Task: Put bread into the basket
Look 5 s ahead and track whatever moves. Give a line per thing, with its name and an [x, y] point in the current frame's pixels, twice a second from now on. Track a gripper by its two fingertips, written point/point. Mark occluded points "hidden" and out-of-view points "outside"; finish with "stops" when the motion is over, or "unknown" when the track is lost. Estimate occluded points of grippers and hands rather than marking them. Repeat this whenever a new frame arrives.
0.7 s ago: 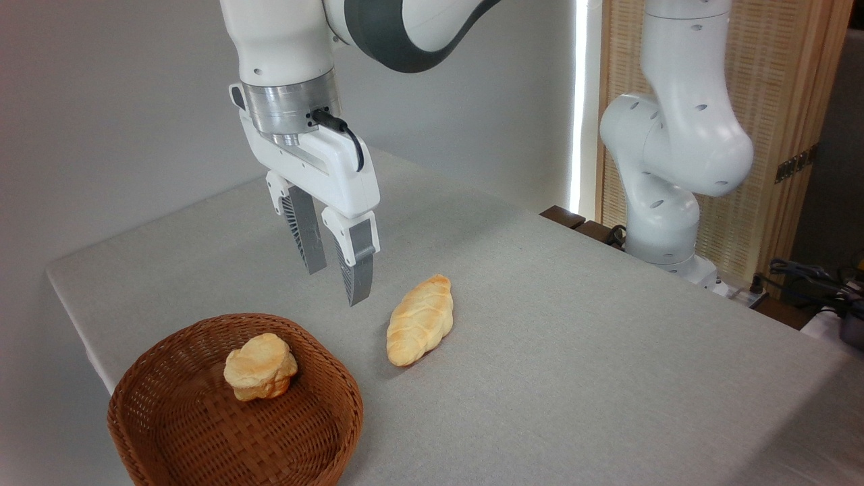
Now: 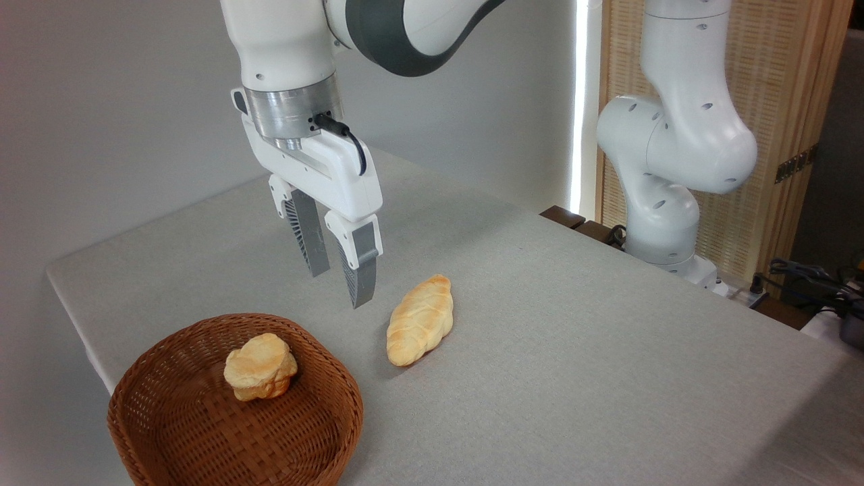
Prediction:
long golden croissant: [420, 320] [420, 320] [420, 320] [420, 320] [420, 320] [420, 320] [411, 321] [364, 322] [307, 324] [250, 325] [223, 390]
robot gripper: [320, 274]/[362, 305] [351, 294]/[393, 323] [383, 315]/[424, 340] [389, 325]/[430, 350] [380, 329]/[423, 356] [383, 332]/[422, 356] [378, 334]/[404, 351] [331, 332]/[357, 349] [273, 328]/[304, 347] [215, 323]/[251, 346] [194, 314]/[250, 350]

